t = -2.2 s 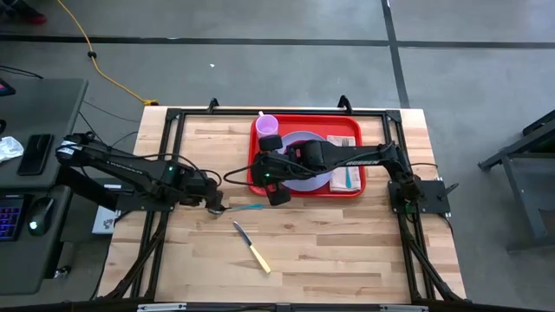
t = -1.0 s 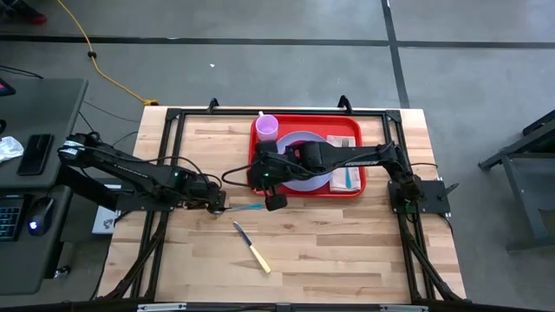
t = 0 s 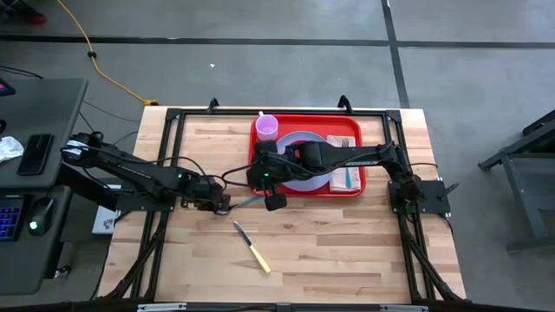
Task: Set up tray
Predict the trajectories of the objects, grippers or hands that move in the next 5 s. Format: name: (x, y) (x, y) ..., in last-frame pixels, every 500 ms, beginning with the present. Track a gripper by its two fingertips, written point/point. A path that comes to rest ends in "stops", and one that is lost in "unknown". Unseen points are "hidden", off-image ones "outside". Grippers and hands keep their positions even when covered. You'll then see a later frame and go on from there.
spoon with teal handle: (238, 205) (225, 198) (217, 192) (227, 187) (235, 183) (240, 181) (246, 180) stops
robot's left gripper: (216, 210)/(216, 210) (198, 211)/(198, 211) (194, 205)/(194, 205) (206, 197)/(206, 197) (211, 194)/(211, 194) (214, 195)/(214, 195) (221, 197)/(221, 197) stops
robot's right gripper: (255, 180)/(255, 178) (255, 179)/(255, 177) (253, 176)/(253, 174) (251, 189)/(250, 185) (250, 185)/(246, 179) (245, 179)/(241, 174) (244, 185)/(241, 179) (244, 182)/(241, 177) (243, 181)/(242, 181) stops

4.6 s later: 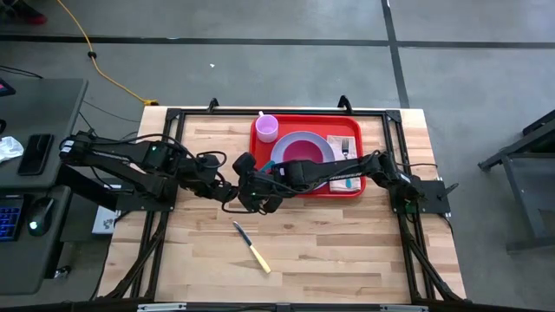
spoon with teal handle: (250, 178) (250, 177) (251, 177) (251, 177) hidden hidden hidden (312, 119) (333, 130) (349, 144) (343, 152)
robot's left gripper: (223, 196)/(223, 196) (224, 195)/(224, 195) (224, 193)/(225, 194) (223, 192)/(226, 193) (218, 184)/(221, 185) (209, 176)/(213, 177) (201, 169)/(205, 171) (195, 163)/(198, 165) (192, 158)/(196, 159) stops
robot's right gripper: (244, 180)/(244, 180) (244, 181)/(244, 181) (245, 181)/(245, 181) (246, 181)/(246, 181) (256, 171)/(256, 171) (275, 149)/(275, 149) (305, 130)/(305, 130) (312, 120)/(312, 120) (345, 125)/(345, 125) (346, 146)/(346, 146) (341, 151)/(341, 151)

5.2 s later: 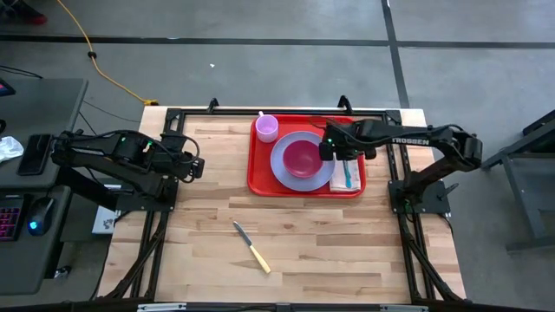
robot's left gripper: (194, 156)/(197, 157) (194, 156)/(197, 157) (194, 157)/(197, 159) (194, 158)/(197, 159) (193, 159)/(197, 160) (193, 159)/(197, 160) (193, 159)/(197, 161) (201, 165)/(205, 167) (207, 172)/(210, 174) (205, 187)/(207, 190) (201, 191)/(203, 193)
robot's right gripper: (339, 156)/(339, 156) (340, 159)/(340, 159) (337, 159)/(337, 159) (338, 157)/(338, 157) (338, 157)/(338, 157) (337, 156)/(338, 156) (336, 153)/(338, 154) (333, 158)/(333, 158) (316, 177)/(316, 177) (301, 189)/(301, 189) (284, 203)/(284, 203)

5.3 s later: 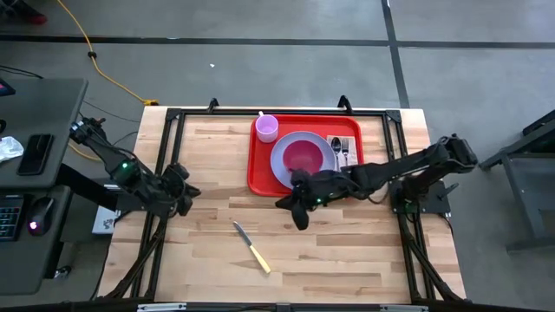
robot's left gripper: (199, 190)/(201, 193) (195, 195)/(196, 198) (194, 198)/(194, 201) (193, 204)/(193, 208) (192, 205)/(192, 208) (192, 205)/(192, 209) (201, 218)/(200, 222) (209, 233)/(209, 237) (223, 238)/(223, 243) (235, 239)/(234, 244) (240, 246)/(238, 250)
robot's right gripper: (275, 205)/(275, 205) (266, 225)/(266, 225) (257, 247)/(257, 247) (246, 258)/(246, 258) (249, 249)/(249, 249) (252, 250)/(252, 250) (256, 257)/(256, 257) (255, 252)/(255, 252) (264, 243)/(264, 243) (267, 246)/(267, 246) (270, 248)/(270, 248)

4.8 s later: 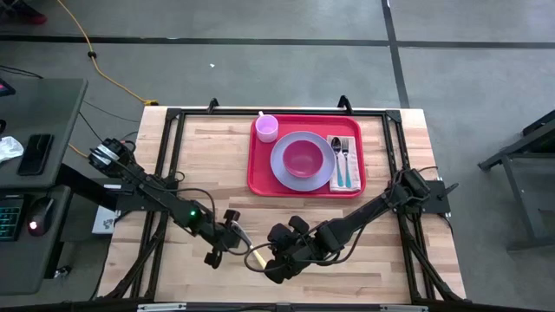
knife with pale yellow handle: (251, 247) (251, 247) (251, 247) (251, 247) (251, 247) (251, 247) (252, 247) (255, 249) (258, 252) (257, 245) (264, 237)
robot's left gripper: (238, 244)/(237, 248) (241, 245)/(238, 251) (248, 244)/(242, 255) (252, 241)/(247, 251) (254, 242)/(248, 251) (253, 246)/(247, 254) (252, 250)/(249, 254) (251, 251)/(250, 253) (253, 249)/(251, 251) (252, 244)/(250, 246) (259, 238)/(258, 240)
robot's right gripper: (268, 247)/(268, 247) (272, 249)/(272, 249) (275, 250)/(275, 250) (275, 251)/(275, 251) (274, 251)/(274, 251) (273, 249)/(273, 249) (273, 250)/(273, 250) (274, 253)/(274, 253) (280, 257)/(280, 257) (283, 252)/(283, 252) (288, 255)/(288, 255)

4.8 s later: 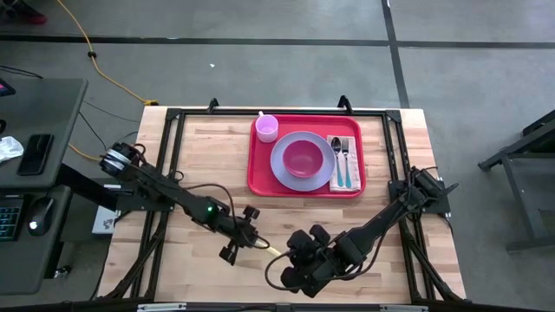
knife with pale yellow handle: (261, 243) (270, 228) (271, 228) (272, 228) (272, 228) (272, 228) hidden hidden hidden hidden hidden
robot's left gripper: (256, 241)/(254, 243) (266, 229)/(265, 232) (269, 229)/(268, 232) (270, 230)/(269, 233) (270, 230)/(269, 233) (270, 230)/(269, 233) (273, 231)/(272, 234) (273, 232)/(272, 234) (272, 232)/(271, 235) (273, 230)/(272, 233) (274, 227)/(273, 231)
robot's right gripper: (286, 255)/(286, 255) (288, 255)/(288, 255) (289, 246)/(290, 244) (285, 243)/(288, 235) (284, 240)/(287, 233) (285, 240)/(288, 233) (285, 238)/(288, 231) (286, 236)/(288, 232) stops

